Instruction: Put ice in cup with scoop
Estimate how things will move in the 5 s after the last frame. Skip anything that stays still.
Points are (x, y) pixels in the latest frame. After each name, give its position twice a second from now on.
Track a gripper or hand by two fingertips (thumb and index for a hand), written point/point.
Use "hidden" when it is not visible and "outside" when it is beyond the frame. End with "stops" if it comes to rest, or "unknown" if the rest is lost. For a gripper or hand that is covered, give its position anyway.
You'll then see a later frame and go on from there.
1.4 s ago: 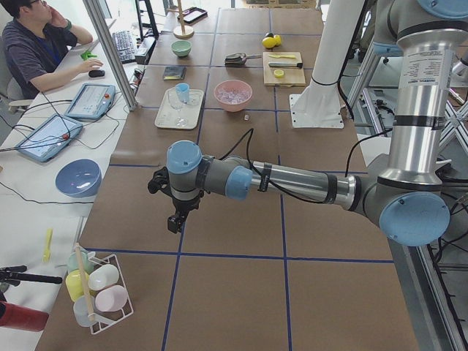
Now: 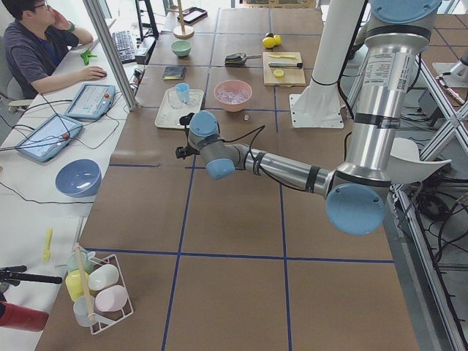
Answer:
left gripper: (178, 157)/(181, 153) (205, 133)/(208, 129) (225, 116)/(229, 112) (229, 114)/(233, 112) stops
right gripper: outside outside (238, 16)/(238, 13) (237, 26)/(238, 23) (242, 43)/(243, 41) (247, 49)/(248, 46) (251, 55)/(252, 52) (256, 61)/(257, 58) (255, 58)/(256, 55) (254, 55)/(256, 53) (253, 53)/(255, 51)

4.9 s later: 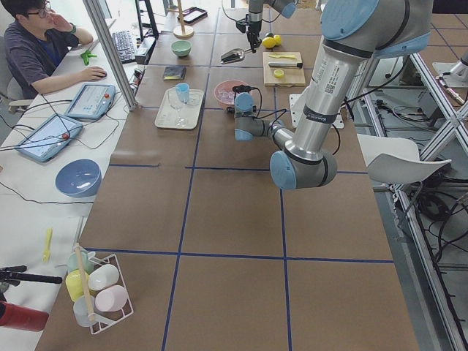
metal scoop: (236, 55) (239, 59) (241, 63) (243, 67) (242, 75) (241, 80) (240, 85) (239, 89) (239, 85) (235, 79) (223, 67)
right gripper: (254, 53)/(255, 50) (252, 53)/(254, 51) (251, 54)/(253, 53) (249, 56)/(251, 55) (244, 64)/(247, 63) (242, 70)/(245, 69) (241, 76)/(244, 75) (239, 82)/(242, 81) (242, 77)/(245, 76) (242, 72)/(244, 71) (239, 63)/(241, 61)

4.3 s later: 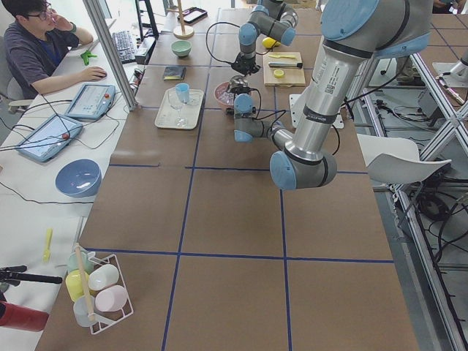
metal scoop: (238, 83) (227, 71) (214, 62) (199, 63) (191, 62) (193, 60) (195, 57) (197, 54) (198, 48) (201, 42) (222, 34)
right gripper: (243, 75)/(246, 75) (240, 66)/(242, 64) (233, 59)/(234, 56) (218, 57)/(220, 54) (209, 54)/(210, 51) (207, 50)/(209, 47) (205, 45)/(207, 43) (206, 41)/(208, 39) (212, 37)/(214, 34) (219, 32)/(220, 29) (242, 29)/(242, 27)

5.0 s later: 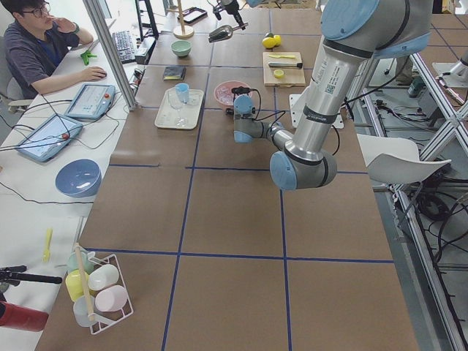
metal scoop: (224, 33) (232, 42) (240, 51) (240, 56) stops
left gripper: (227, 114)/(232, 112) (227, 114)/(232, 112) (227, 114)/(232, 112) (226, 114)/(231, 112) (224, 115)/(229, 112) (198, 132)/(202, 128) (166, 152)/(170, 148) (157, 190)/(162, 185) (152, 230)/(159, 226) (166, 261)/(172, 257) (179, 274)/(185, 270)
right gripper: (244, 29)/(244, 26) (251, 41)/(251, 38) (257, 52)/(258, 49) (257, 58)/(258, 55) (253, 59)/(254, 56) (242, 44)/(243, 42) (230, 27)/(231, 25) outside outside outside outside
hand on the left: (58, 28)/(52, 19) (58, 28)/(52, 19) (58, 28)/(51, 19) (58, 28)/(52, 19) (58, 28)/(52, 20) (81, 29)/(80, 22) (109, 31)/(116, 25) (116, 32)/(124, 28) (119, 33)/(127, 30) stops

